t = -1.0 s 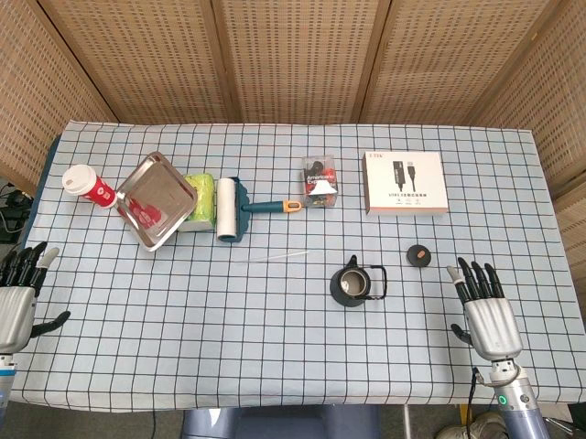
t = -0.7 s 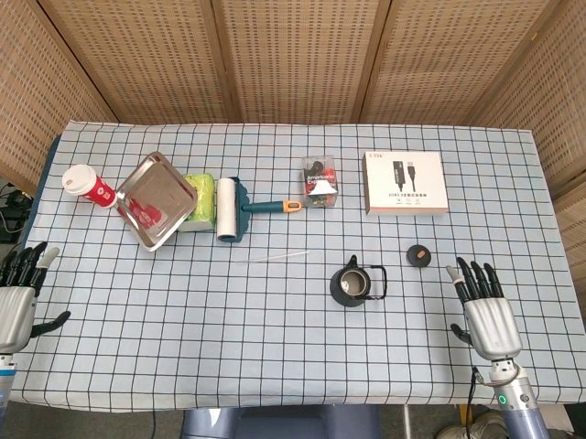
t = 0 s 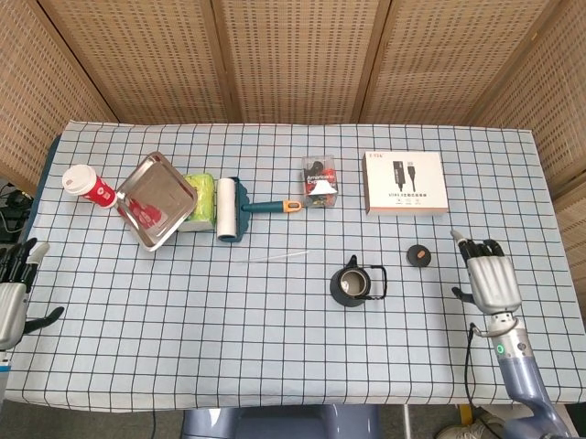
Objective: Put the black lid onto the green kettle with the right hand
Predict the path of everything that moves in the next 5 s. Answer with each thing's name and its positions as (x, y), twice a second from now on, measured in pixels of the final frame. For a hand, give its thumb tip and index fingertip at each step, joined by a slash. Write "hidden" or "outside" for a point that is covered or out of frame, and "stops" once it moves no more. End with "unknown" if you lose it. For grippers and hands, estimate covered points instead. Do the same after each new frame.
black round lid: (418, 256) (418, 256) (418, 256) (418, 256) (418, 256) (418, 256) (417, 255) (414, 246) (404, 239) (375, 240) (353, 257)
left robot hand: (62, 308)/(48, 244) (66, 307)/(52, 243) (72, 304)/(61, 242) (70, 300)/(59, 238) (68, 299)/(56, 237) (68, 300)/(55, 238) (69, 301)/(56, 239) (68, 302)/(55, 239) (68, 303)/(56, 240) stops
right robot hand: (453, 289)/(452, 231) (456, 272)/(454, 224) (443, 267)/(441, 224) (430, 266)/(427, 228) (422, 266)/(419, 235) (420, 266)/(416, 241) (419, 265)/(415, 241) (415, 257)/(412, 233) (406, 251)/(400, 226) (380, 252)/(370, 226) (358, 268)/(348, 244)

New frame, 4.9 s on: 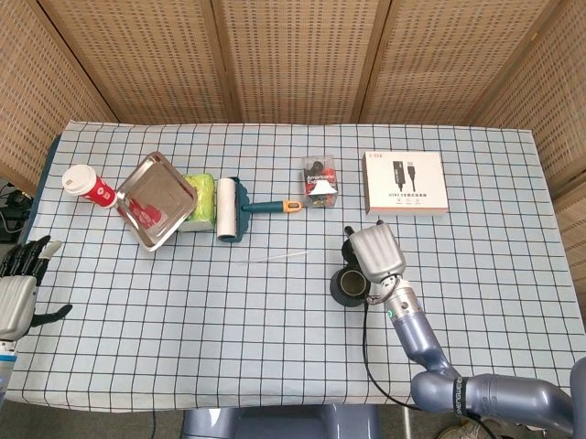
black round lid: (354, 251) (351, 271) (351, 280) stops
right robot hand: (359, 262)/(349, 238) (356, 282)/(345, 257) (355, 291)/(344, 267) (356, 293)/(346, 269) (355, 293)/(345, 270) (356, 294)/(344, 268) (356, 295)/(343, 269) (358, 296)/(348, 271) (363, 299)/(355, 275) (363, 301)/(355, 278) (361, 301)/(352, 279)

